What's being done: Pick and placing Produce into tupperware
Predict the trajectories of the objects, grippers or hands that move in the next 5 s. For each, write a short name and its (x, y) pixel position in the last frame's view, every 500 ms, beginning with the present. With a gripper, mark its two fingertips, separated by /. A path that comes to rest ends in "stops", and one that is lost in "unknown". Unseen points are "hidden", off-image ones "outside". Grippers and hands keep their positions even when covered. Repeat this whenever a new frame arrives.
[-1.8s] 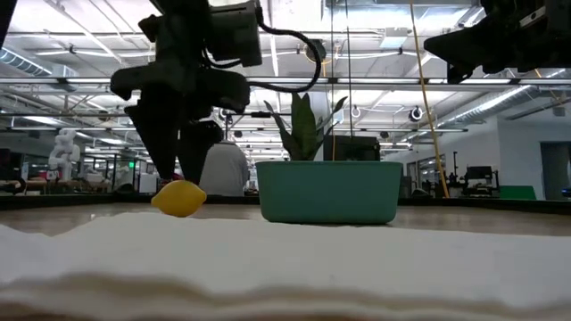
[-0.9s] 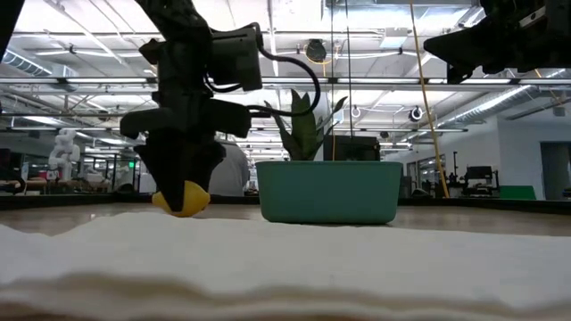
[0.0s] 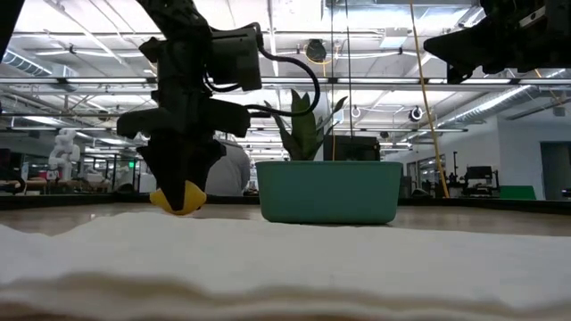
yellow lemon: (178, 197) (193, 172) (213, 139) (223, 101) (219, 60) hidden hidden (156, 0) (157, 6) (158, 15) (157, 14)
robot's left gripper: (198, 210)/(182, 212) (211, 184)/(195, 184) (231, 153)/(217, 151) (238, 118)/(226, 114) (232, 58)/(222, 51) (201, 13)/(192, 3) outside outside outside (178, 29)/(167, 16) (175, 10)/outside

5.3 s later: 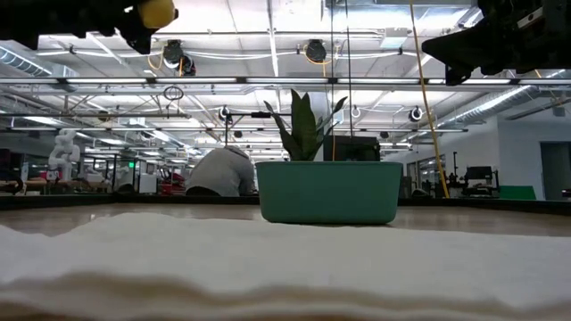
yellow lemon: (155, 10) (186, 23) (215, 19) (244, 16) (278, 51) (297, 92) (312, 128) (315, 144) (327, 149) (326, 156) (330, 156)
robot's left gripper: (175, 10)/outside (206, 24)/(192, 4) (235, 22)/(222, 2) (262, 18)/outside (296, 52)/(288, 34) (321, 97)/(318, 80) (331, 138)/(330, 124) (333, 150)/(332, 140) (344, 150)/(345, 143) (343, 162)/(338, 159) (345, 160)/(343, 156)

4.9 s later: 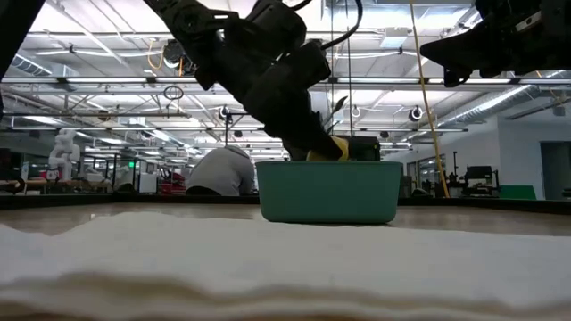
yellow lemon: (328, 153) (334, 164) (335, 169) hidden hidden hidden hidden hidden hidden hidden hidden
robot's left gripper: (346, 159)/(341, 156) (349, 162)/(348, 160) (349, 178)/(348, 179) (346, 183)/(343, 184) (345, 183)/(342, 180) (347, 171)/(342, 170) (338, 117)/(335, 112) (316, 118)/(315, 118) (271, 37)/(271, 37) outside outside
robot's right gripper: (424, 62)/(424, 62) (424, 62)/(424, 62) (423, 62)/(423, 62) (423, 62)/(423, 62) (423, 62)/(423, 62) (423, 61)/(423, 61) (423, 61)/(423, 61) (423, 60)/(423, 60) (423, 59)/(423, 59) (423, 58)/(423, 58) (423, 49)/(423, 49)

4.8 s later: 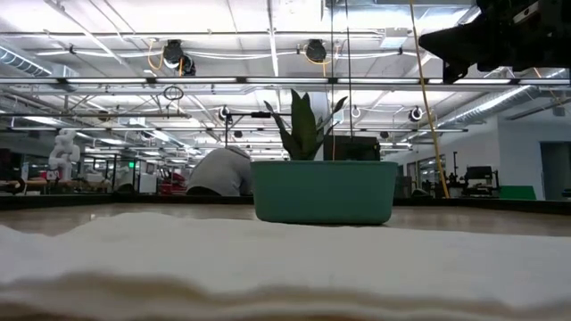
robot's left gripper: outside outside outside (167, 25)/(167, 25) (165, 47)/(165, 47) (160, 58)/(160, 58) (156, 61)/(155, 61) stops
robot's right gripper: (423, 52)/(423, 52) (425, 44)/(425, 44) (429, 36)/(429, 36) (429, 39)/(429, 39) (424, 49)/(424, 49) (424, 54)/(424, 54) stops

